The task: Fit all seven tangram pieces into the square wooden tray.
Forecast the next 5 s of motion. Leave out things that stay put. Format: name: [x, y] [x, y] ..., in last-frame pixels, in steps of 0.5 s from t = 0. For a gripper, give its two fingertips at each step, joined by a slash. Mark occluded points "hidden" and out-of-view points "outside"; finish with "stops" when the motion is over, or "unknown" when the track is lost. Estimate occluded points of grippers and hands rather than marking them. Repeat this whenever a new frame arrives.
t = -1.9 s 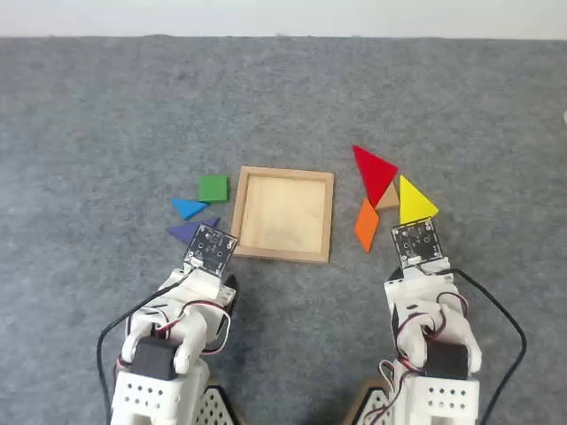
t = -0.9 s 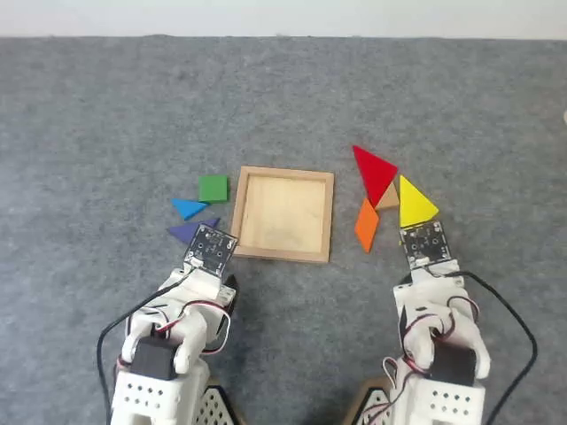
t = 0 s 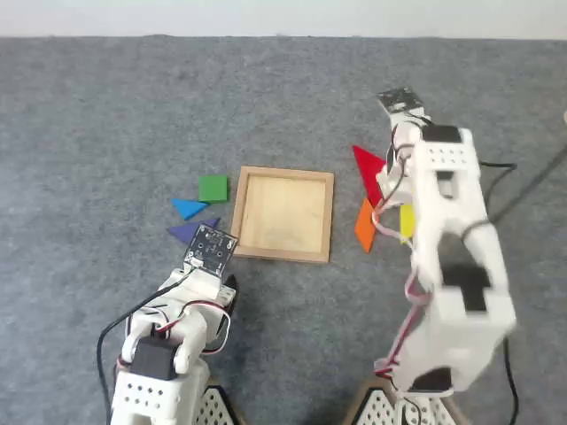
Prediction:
large yellow triangle: [414, 210] [414, 210] [414, 210] [412, 211] [415, 209] [415, 206] [413, 204] [414, 204] [414, 204] [415, 209] [424, 226]
small tan triangle: [389, 198] hidden hidden hidden hidden [387, 198] [379, 197] stops
right gripper: [409, 199]/[425, 195] [405, 206]/[428, 202] [398, 217]/[427, 210] [397, 220]/[426, 212] [400, 217]/[426, 211] [403, 205]/[425, 199] [400, 205]/[419, 199] [401, 205]/[420, 200] [402, 205]/[421, 200] [406, 203]/[425, 201] [415, 215]/[434, 216]

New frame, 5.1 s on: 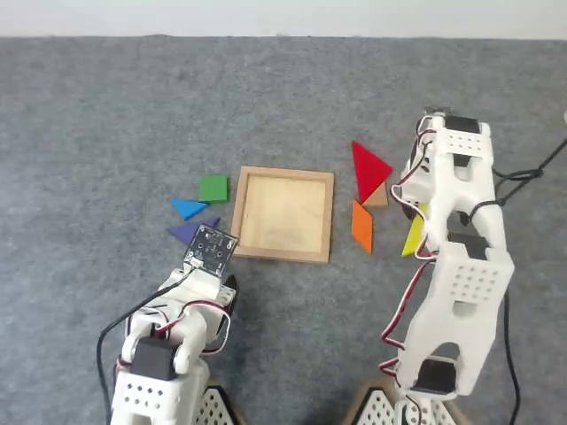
large yellow triangle: [426, 229] [425, 228] [420, 225] [419, 225] [418, 225] [418, 225] [418, 225] [419, 231] [420, 243] stops
right gripper: [416, 218]/[436, 219] [412, 221]/[434, 223] [405, 217]/[429, 221] [404, 218]/[428, 219] [402, 221]/[427, 221] [402, 222]/[428, 222] [402, 222]/[428, 223] [409, 218]/[433, 221] [413, 221]/[434, 224] [407, 228]/[430, 233] [406, 227]/[429, 233]

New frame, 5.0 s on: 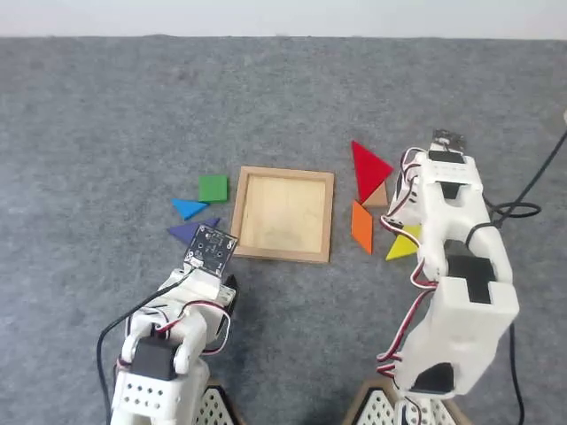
large yellow triangle: [418, 242] [413, 237] [406, 226] [394, 227] [395, 229] [396, 232] [398, 238] [400, 236] [402, 234] [400, 236] [397, 241]
right gripper: [406, 227]/[429, 233] [404, 224]/[428, 231] [393, 211]/[418, 215] [382, 212]/[407, 215] [381, 216]/[407, 220] [381, 223]/[408, 227] [383, 236]/[411, 238] [384, 235]/[412, 236] [389, 226]/[415, 228] stops

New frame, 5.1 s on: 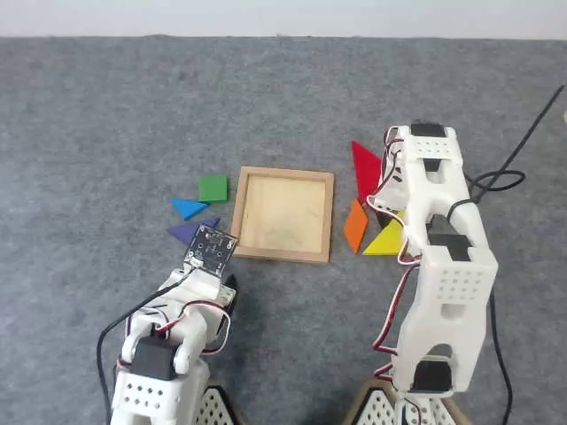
large yellow triangle: [396, 242] [396, 242] [395, 233] [418, 199] [418, 199] [418, 198] [425, 194] [427, 193] [426, 197] [436, 203] [445, 209]
right gripper: [390, 227]/[417, 228] [393, 225]/[418, 225] [386, 255]/[409, 252] [419, 212]/[441, 212] [413, 202]/[433, 208] [407, 191]/[424, 204] [415, 183]/[433, 201] [417, 183]/[436, 199] [415, 189]/[439, 192] [423, 196]/[446, 200] [431, 204]/[453, 208]

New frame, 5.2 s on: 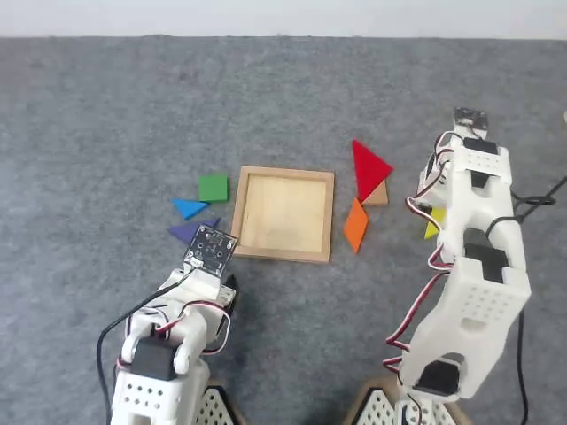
large yellow triangle: [449, 212] [444, 209] [441, 207] [439, 206] [438, 206] [438, 206] [436, 206] [428, 204] [422, 201] stops
right gripper: [434, 207]/[456, 212] [431, 204]/[453, 209] [428, 204]/[451, 207] [427, 204]/[450, 203] [427, 203]/[449, 203] [426, 203]/[448, 203] [425, 202]/[447, 204] [416, 198]/[440, 201] [384, 198]/[409, 197] [396, 196]/[422, 198] [404, 196]/[429, 199]

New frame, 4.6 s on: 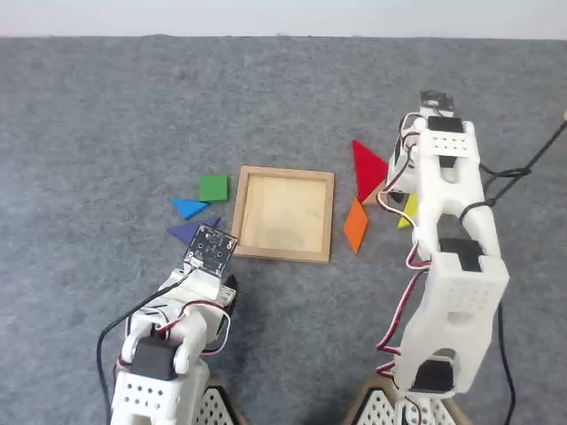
large yellow triangle: [422, 201] [422, 201] [423, 201] [423, 201] [423, 201] [423, 206] [423, 214] [423, 222] [447, 207] [459, 199] [459, 199]
right gripper: [401, 195]/[428, 198] [405, 197]/[429, 199] [408, 198]/[431, 200] [410, 198]/[432, 198] [410, 196]/[432, 197] [409, 204]/[430, 207] [406, 218]/[427, 224] [404, 232]/[424, 242] [433, 209]/[452, 220] [451, 191]/[468, 206] [455, 182]/[469, 200]

